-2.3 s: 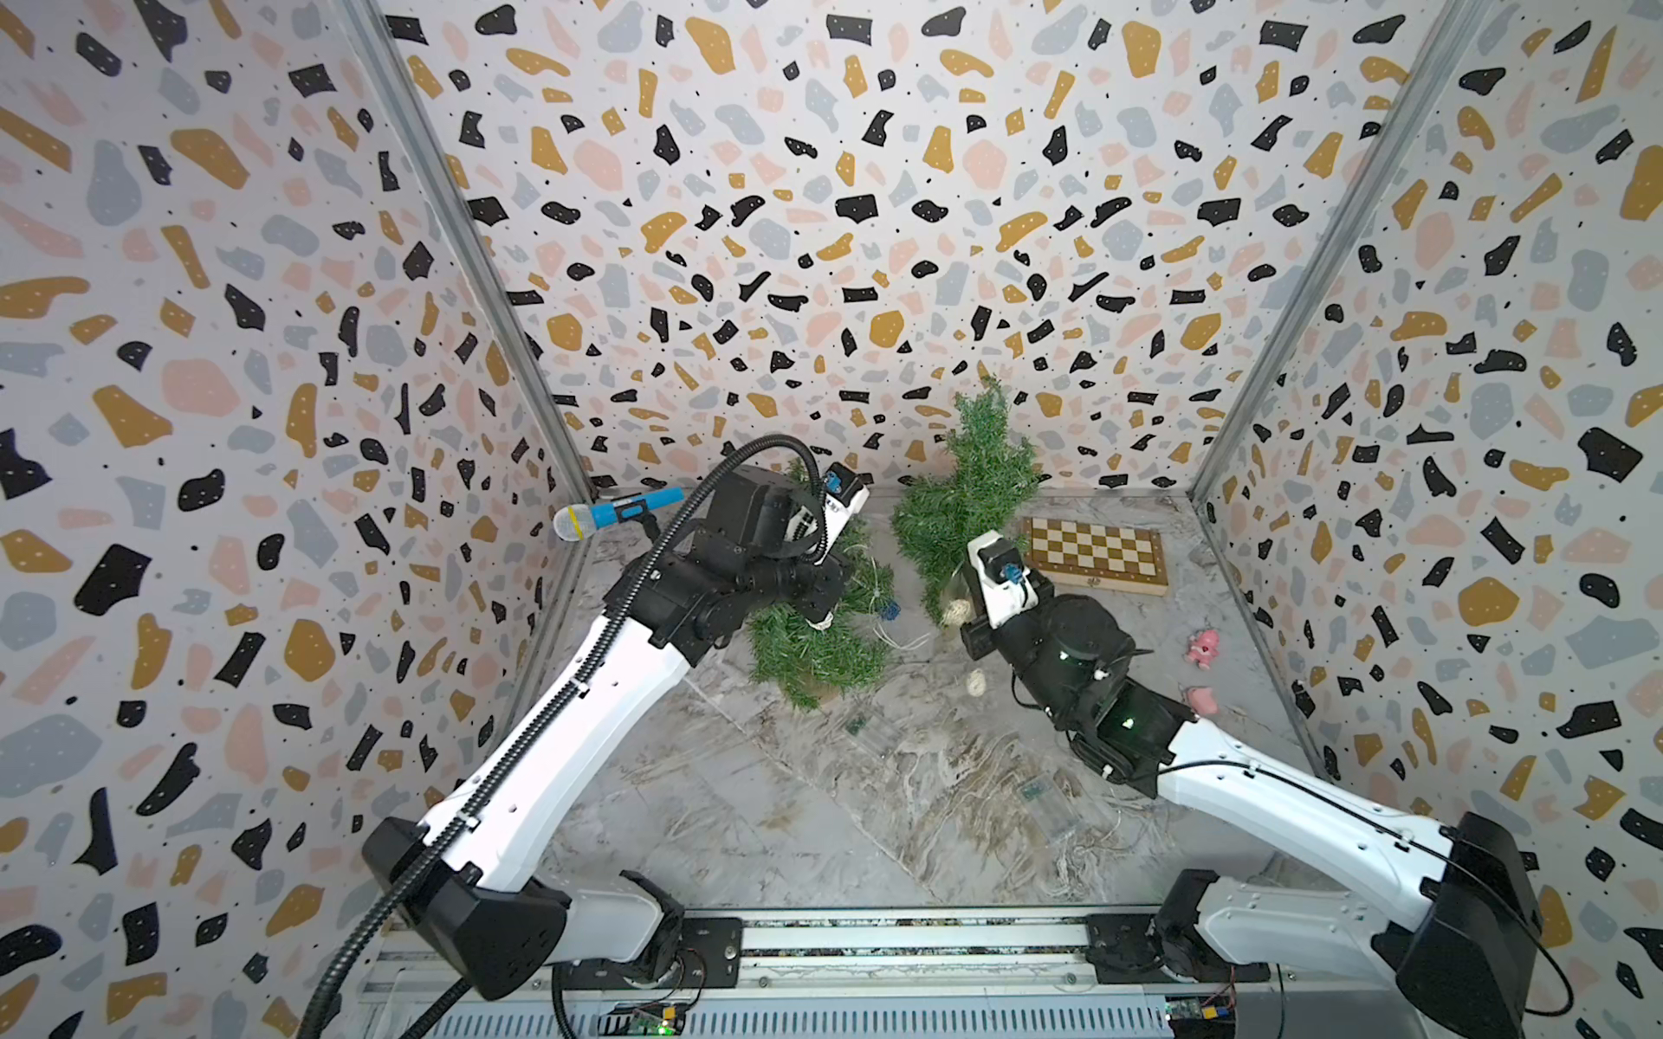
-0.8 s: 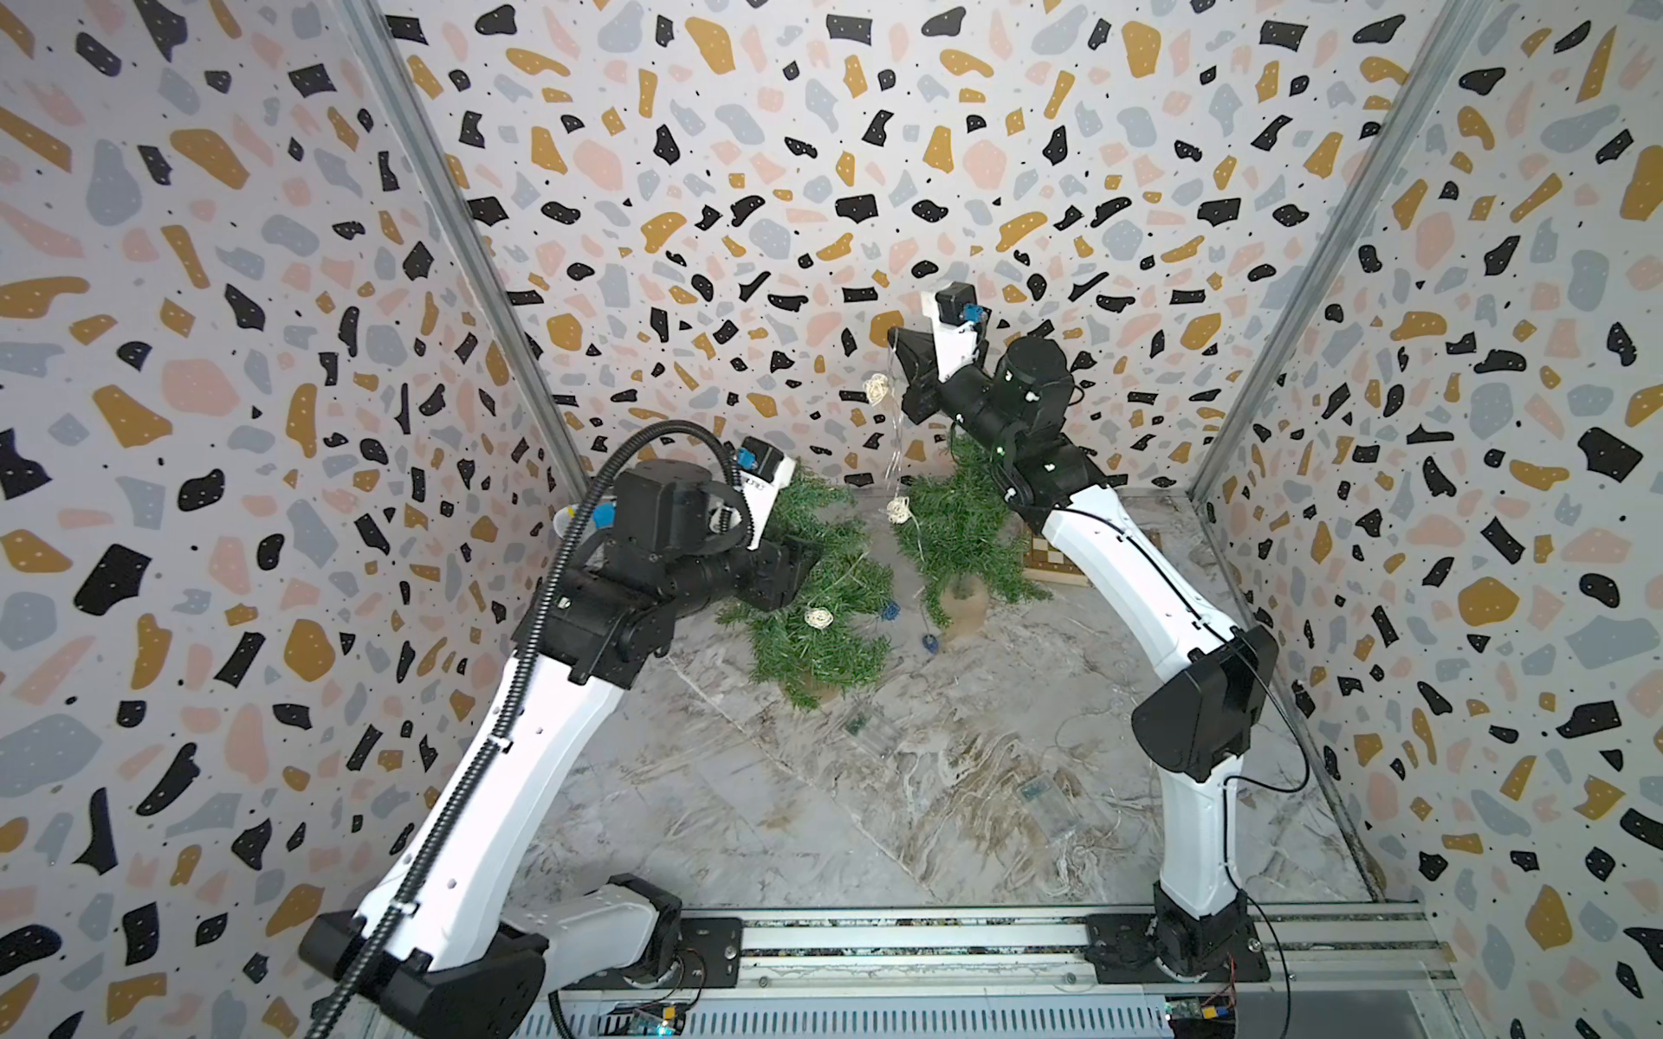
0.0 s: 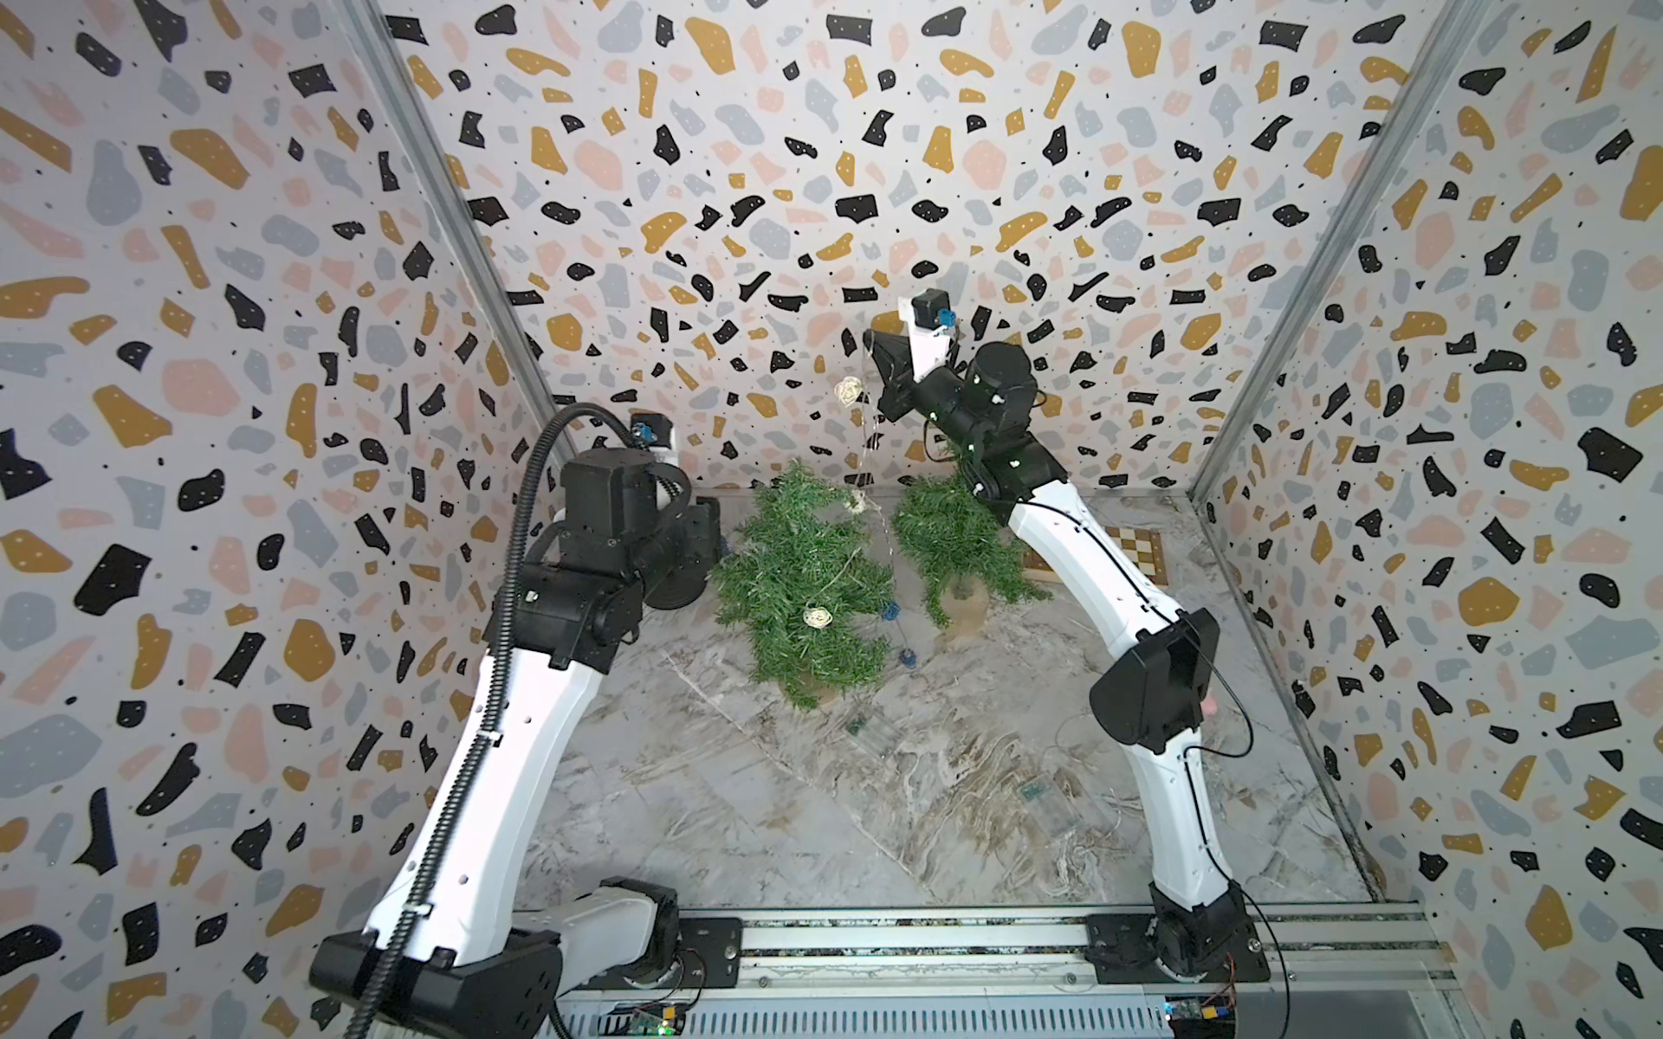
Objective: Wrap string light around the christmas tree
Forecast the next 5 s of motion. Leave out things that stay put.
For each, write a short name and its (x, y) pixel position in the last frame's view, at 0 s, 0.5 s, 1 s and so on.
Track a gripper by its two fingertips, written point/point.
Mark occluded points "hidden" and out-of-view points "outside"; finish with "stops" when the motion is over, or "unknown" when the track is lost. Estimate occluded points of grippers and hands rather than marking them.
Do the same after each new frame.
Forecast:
string light with white and blue balls: (847, 551) (834, 548) (826, 548) (822, 548) (813, 555) (797, 569) (792, 570) (781, 561) (754, 581) (761, 590) (768, 600)
left gripper: (722, 517)/(717, 545) (712, 457)/(707, 488) (769, 442)/(756, 481) (801, 417)/(790, 449) (803, 438)/(799, 451) (755, 434)/(752, 444) (741, 431)/(738, 441) (707, 418)/(704, 428) (689, 450)/(686, 461) (692, 477)/(689, 487) (695, 504)/(692, 514)
right gripper: (870, 332)/(870, 343) (847, 340)/(847, 351) (826, 348)/(824, 356) (814, 358)/(812, 366) (804, 375)/(798, 393) (819, 377)/(802, 393) (852, 373)/(822, 388) (827, 428)/(791, 446) (782, 533)/(766, 548) (799, 573)/(781, 588) (816, 612)/(796, 628)

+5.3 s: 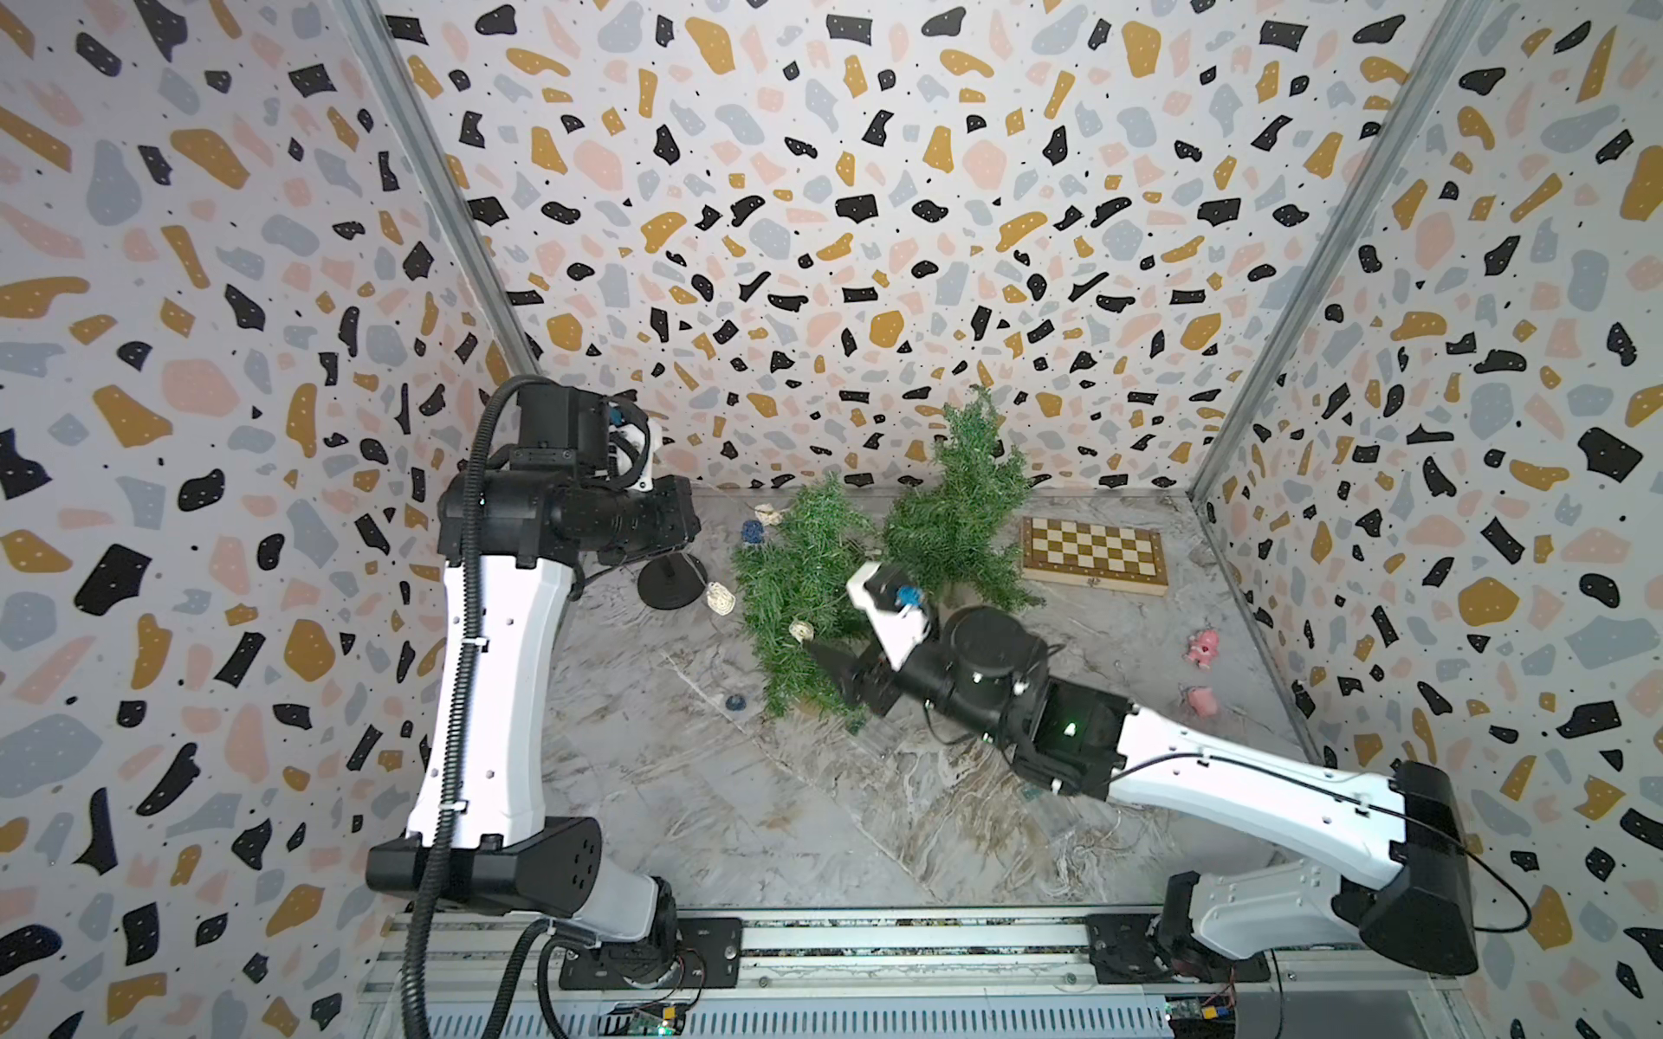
string light with white and blue balls: (772, 605) (781, 617) (783, 617) (784, 616) (785, 619) (793, 628) (813, 639) (831, 636) (848, 633) (863, 628) (866, 618)
left gripper: (696, 519)/(694, 530) (702, 534)/(700, 544) (708, 539)/(705, 549) (713, 540)/(711, 550) (717, 545)/(714, 556) (715, 547)/(712, 558) (718, 576)/(715, 592) (745, 567)/(741, 591) (772, 559)/(767, 590) (811, 546)/(803, 581) (837, 527)/(829, 548)
right gripper: (826, 636)/(806, 652) (755, 718)/(731, 731) (735, 703)/(715, 716) (735, 673)/(719, 686) (743, 681)/(735, 691) (772, 700)/(764, 710) (864, 688)/(856, 698) (909, 682)/(901, 692) (955, 676)/(947, 687) (985, 657)/(978, 668) (984, 632)/(979, 642)

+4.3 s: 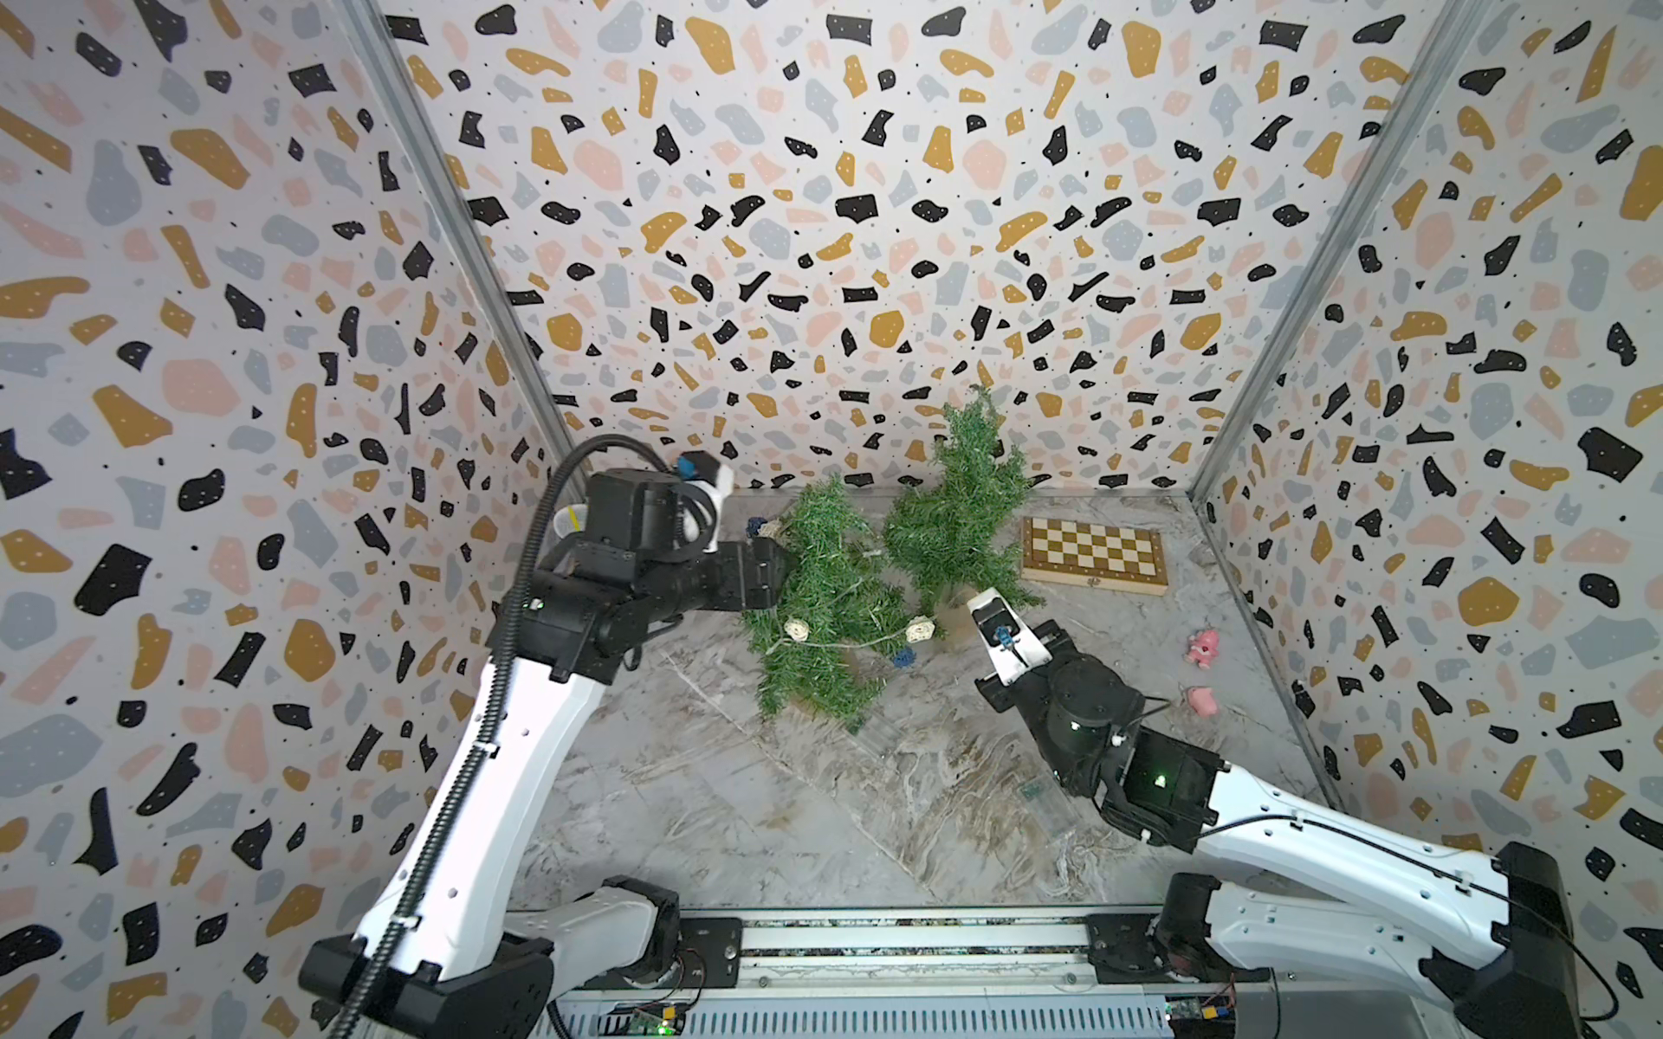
string light with white and blue balls: (860, 631) (868, 621) (846, 611) (822, 611) (807, 601) (801, 588) (788, 581) (784, 594) (782, 613) (788, 607) (792, 602)
small bushy green christmas tree: (821, 600) (824, 600) (795, 588) (764, 600) (755, 614) (764, 620) (769, 625) (776, 631) (785, 636) (788, 628) (790, 621)
left gripper: (790, 553)/(785, 590) (852, 532)/(839, 564) (811, 524)/(803, 543) (772, 533)/(764, 551) (758, 540)/(750, 558) (767, 542)/(759, 560) (773, 545)/(765, 563) (780, 555)/(771, 574) (787, 566)/(777, 587) (782, 550)/(773, 573) (779, 531)/(770, 558)
right gripper: (985, 673)/(977, 683) (985, 626)/(980, 636) (978, 636)/(973, 647) (962, 627)/(957, 637) (927, 528)/(922, 537) (878, 446)/(871, 454) (833, 414)/(825, 422) (816, 421)/(809, 428) (806, 436)/(800, 444) stops

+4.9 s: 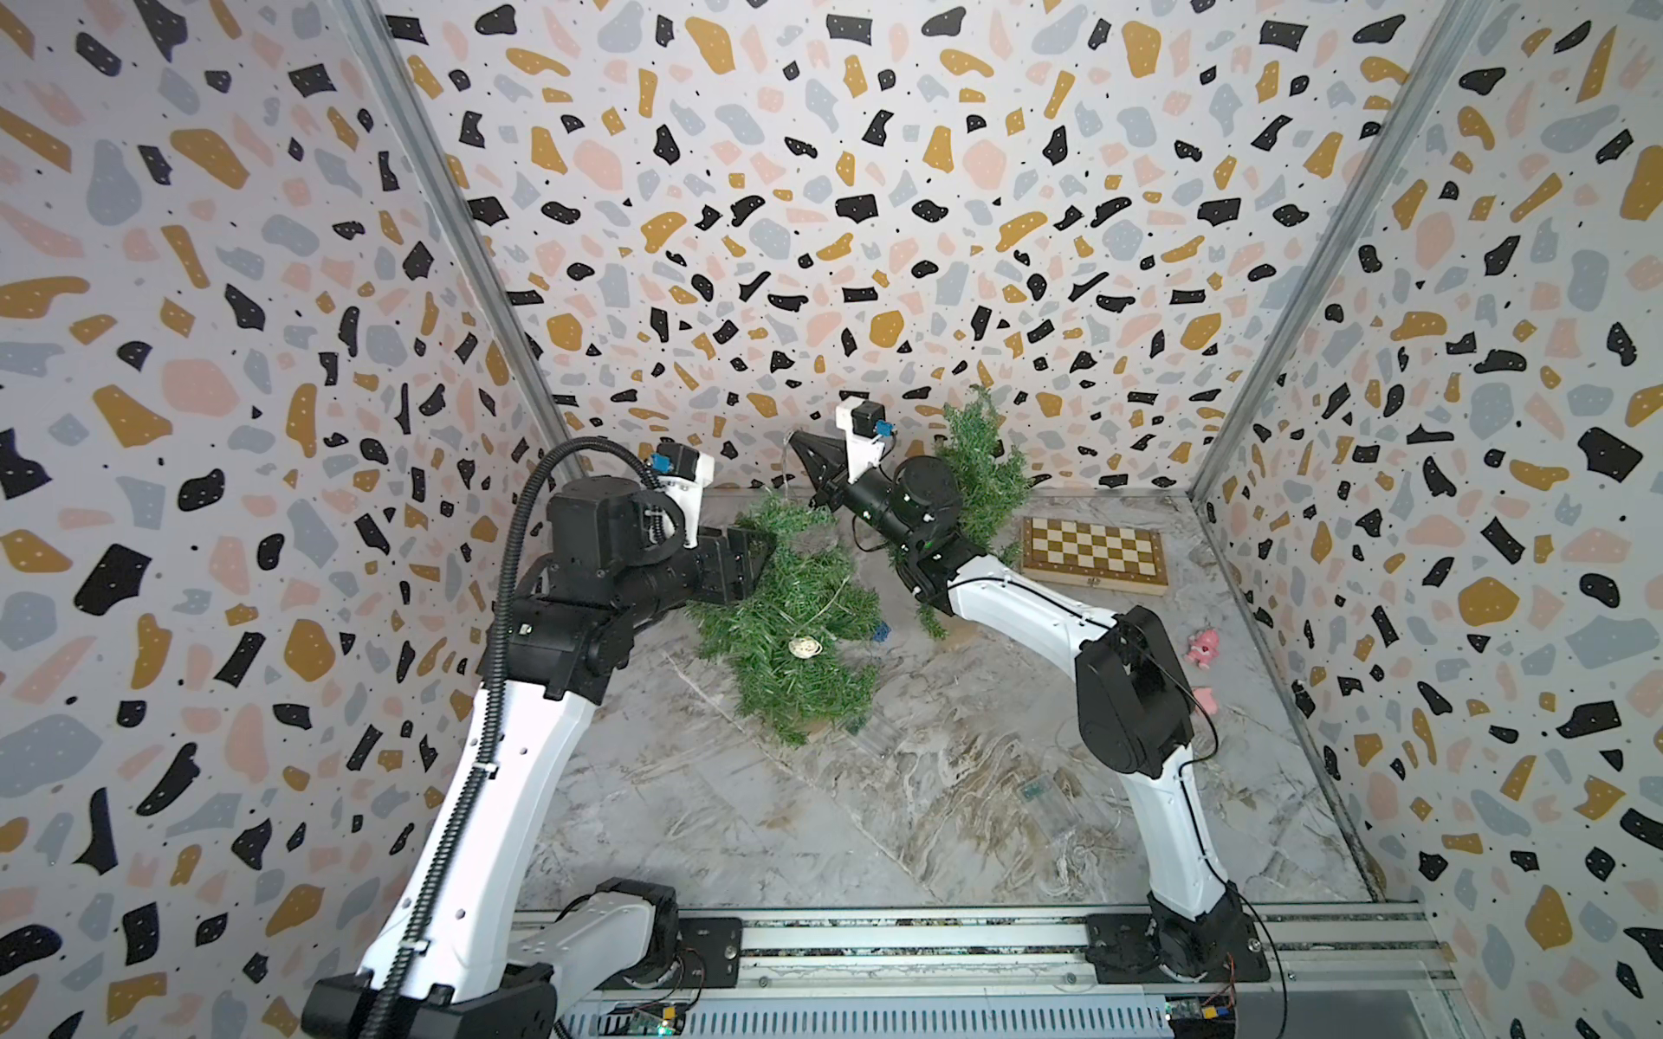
left gripper: (777, 538)/(769, 561) (787, 507)/(772, 545) (746, 449)/(730, 486) (751, 450)/(739, 478) (756, 451)/(748, 470) (761, 452)/(756, 462) (721, 445)/(716, 457) (689, 470)/(684, 483) (665, 512)/(663, 525) (689, 592)/(686, 605) (733, 653)/(730, 666)
right gripper: (795, 431)/(790, 439) (793, 434)/(787, 442) (785, 455)/(780, 462) (778, 449)/(774, 458) (771, 442)/(767, 454) (764, 436)/(761, 449) (793, 431)/(780, 450) (792, 449)/(767, 467) (772, 475)/(738, 494) (755, 488)/(719, 507) (765, 493)/(728, 511)

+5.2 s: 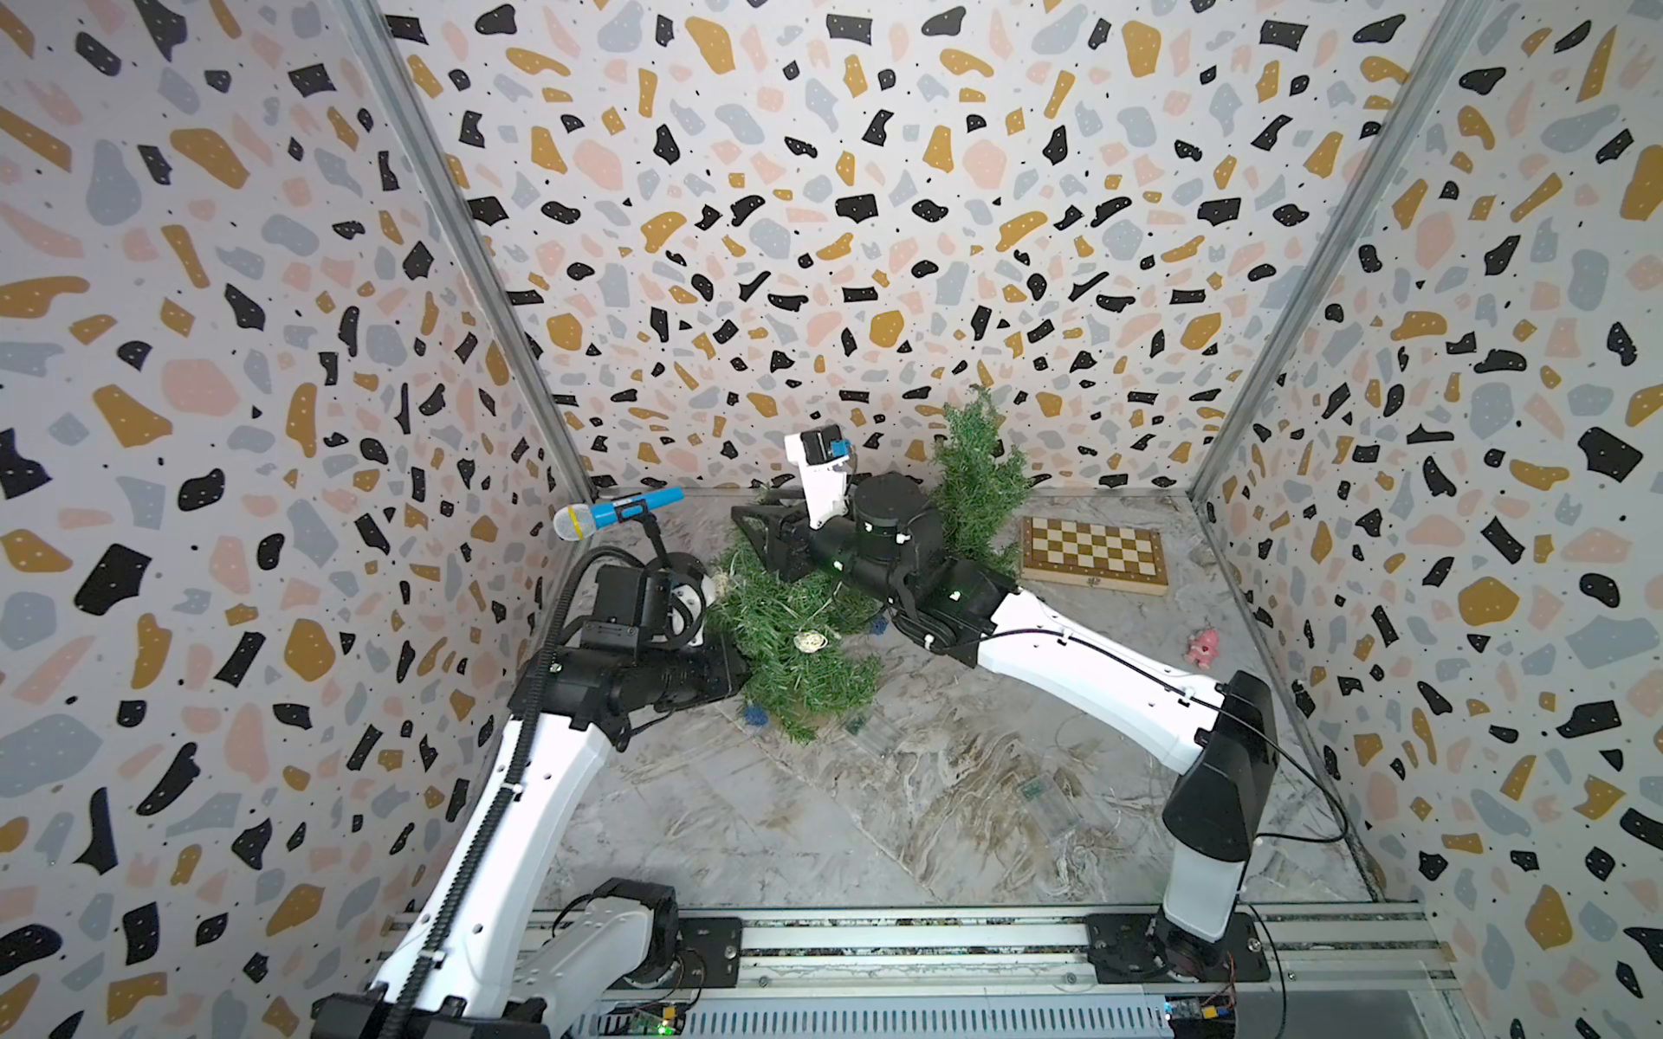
string light with white and blue balls: (787, 631) (787, 629) (791, 629) (793, 629) (793, 626) (791, 624) (777, 612) (758, 601) stops
small bushy green christmas tree: (793, 621) (795, 621) (795, 621) (794, 621) (793, 618) (789, 616) (773, 609) (752, 600) stops
left gripper: (748, 665)/(746, 678) (738, 647)/(735, 662) (743, 611)/(739, 635) (769, 583)/(764, 612) (787, 584)/(782, 605) (789, 590)/(784, 609) (782, 592)/(776, 610) (763, 591)/(758, 609) (754, 590)/(748, 608) (752, 581)/(747, 608) (741, 567)/(736, 602)
right gripper: (766, 494)/(730, 512) (766, 496)/(732, 514) (847, 499)/(818, 519) (920, 599)/(895, 616) (910, 715)/(891, 730) (858, 709)/(845, 723) (822, 696)/(811, 713) (804, 688)/(792, 709) (843, 695)/(829, 715) (885, 715)/(871, 735) (850, 729)/(837, 751)

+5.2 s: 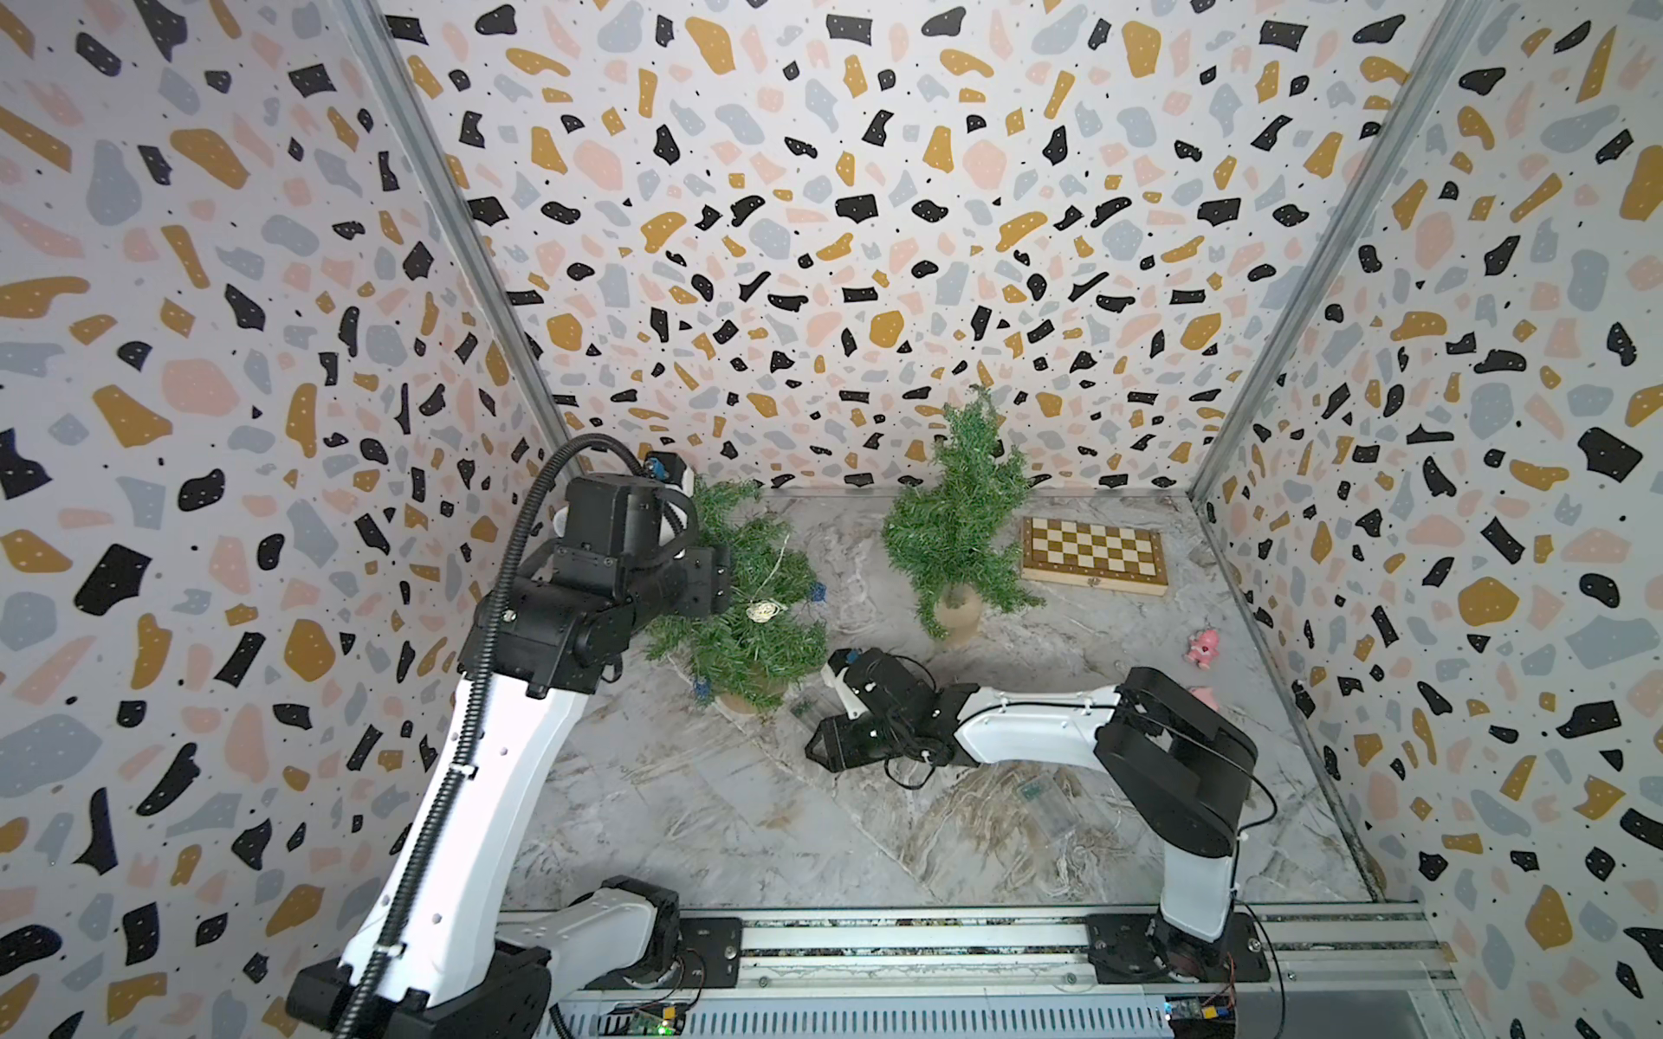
left gripper: (733, 561)/(728, 597) (742, 531)/(736, 573) (898, 560)/(880, 605) (932, 589)/(910, 629) (918, 577)/(898, 620) (913, 559)/(895, 605) (908, 541)/(892, 590) (912, 547)/(896, 596) (919, 559)/(901, 607) (923, 571)/(905, 617) (925, 582)/(907, 626)
right gripper: (819, 730)/(806, 753) (904, 655)/(886, 675) (1033, 616)/(1015, 636) (1112, 644)/(1100, 671) (1090, 657)/(1079, 687) (1086, 612)/(1074, 637) (1082, 567)/(1069, 587) (1090, 582)/(1075, 601) (1100, 611)/(1084, 631) (1122, 645)/(1104, 666) (1159, 686)/(1143, 707)

